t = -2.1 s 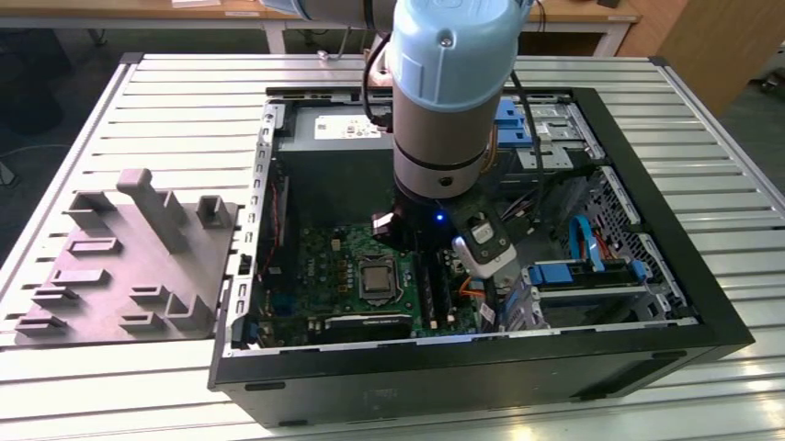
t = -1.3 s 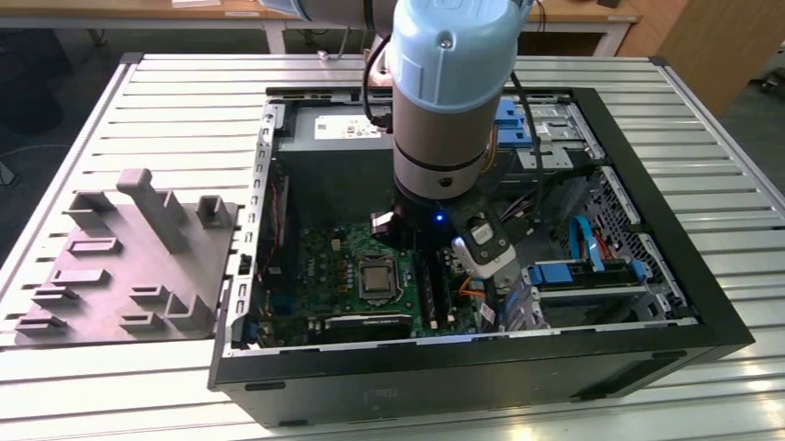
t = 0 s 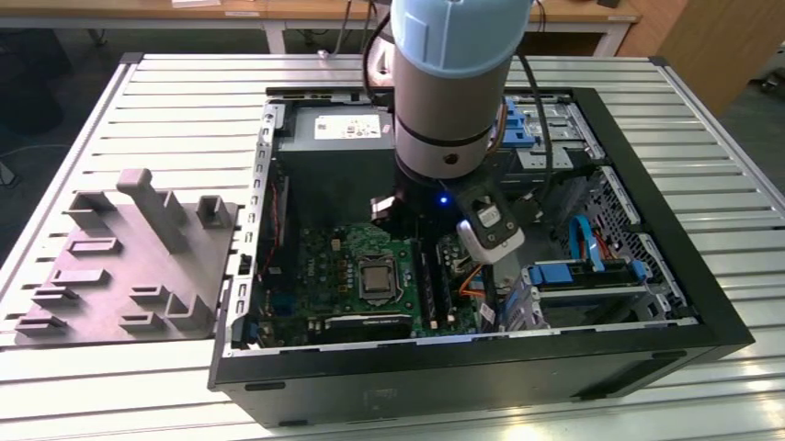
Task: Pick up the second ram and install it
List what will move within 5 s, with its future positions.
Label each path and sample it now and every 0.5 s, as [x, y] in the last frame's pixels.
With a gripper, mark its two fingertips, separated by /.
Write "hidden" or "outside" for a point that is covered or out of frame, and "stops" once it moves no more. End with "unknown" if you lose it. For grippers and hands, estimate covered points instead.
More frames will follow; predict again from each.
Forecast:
gripper: [434, 251]/[427, 251] [434, 249]/[427, 250] [434, 249]/[428, 250] [431, 249]/[430, 249] [431, 248]/[430, 248] [431, 248]/[430, 248] [430, 246]/[430, 246] [429, 240]/[429, 240] [428, 233]/[428, 233] stops

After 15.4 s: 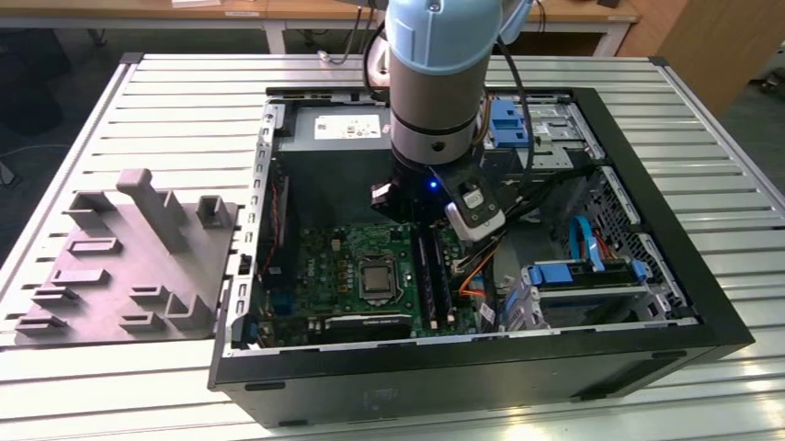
gripper: [425, 237]/[425, 237] [425, 237]/[424, 237] [425, 236]/[425, 236] [426, 232]/[425, 232] [426, 231]/[426, 231] [426, 233]/[426, 233] [428, 241]/[427, 241] [429, 248]/[429, 248] [430, 254]/[430, 254] [431, 260]/[430, 260] [432, 266]/[432, 266]

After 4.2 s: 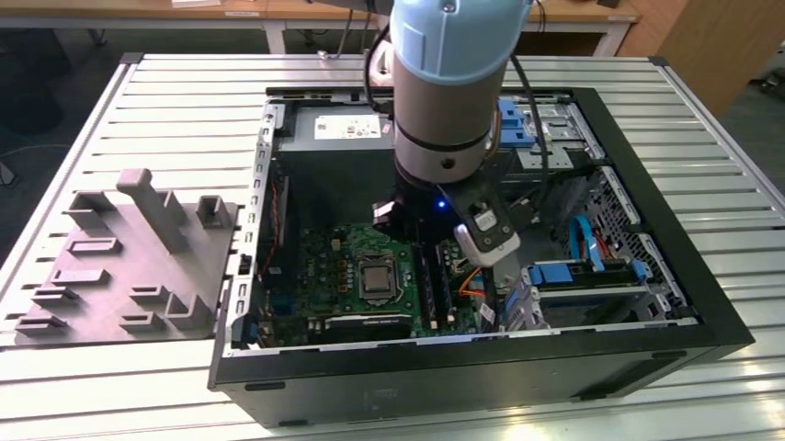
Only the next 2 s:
gripper: [430, 256]/[430, 256] [431, 262]/[431, 262] [432, 269]/[432, 269] [433, 276]/[433, 276] [434, 280]/[434, 280]

